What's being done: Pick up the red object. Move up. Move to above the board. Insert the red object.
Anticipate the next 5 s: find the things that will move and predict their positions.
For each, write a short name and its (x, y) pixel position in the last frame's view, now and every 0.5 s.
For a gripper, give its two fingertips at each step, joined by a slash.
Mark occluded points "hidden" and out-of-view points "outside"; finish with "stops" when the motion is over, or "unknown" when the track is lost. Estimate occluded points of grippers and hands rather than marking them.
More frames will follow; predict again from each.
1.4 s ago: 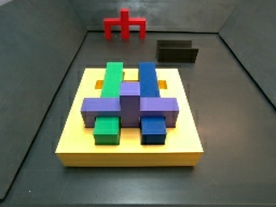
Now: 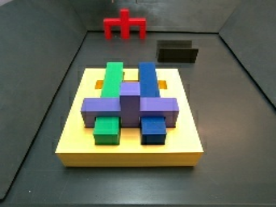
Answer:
red three-pronged block: (125, 24) (124, 24) (123, 24) (123, 23) (124, 23) (122, 20) hidden hidden hidden hidden (130, 0)
robot gripper: (113, 3)/(137, 3) (114, 7)/(134, 7) (116, 11)/(131, 11) (117, 15)/(128, 15) (118, 14)/(129, 14) (117, 11)/(128, 11) outside outside outside outside outside

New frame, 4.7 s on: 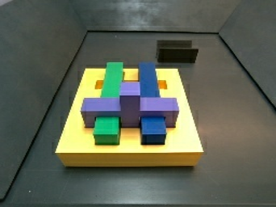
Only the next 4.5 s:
red three-pronged block: hidden (130, 0) (131, 1) (128, 30) (130, 38) (132, 47) (130, 54) (129, 59) (130, 65) (132, 70)
robot gripper: outside outside outside (117, 10)/(139, 11) (119, 20)/(141, 21) (121, 30)/(143, 31) (120, 38)/(141, 39) (119, 44)/(140, 45) (120, 50)/(141, 51) (124, 56)/(143, 57)

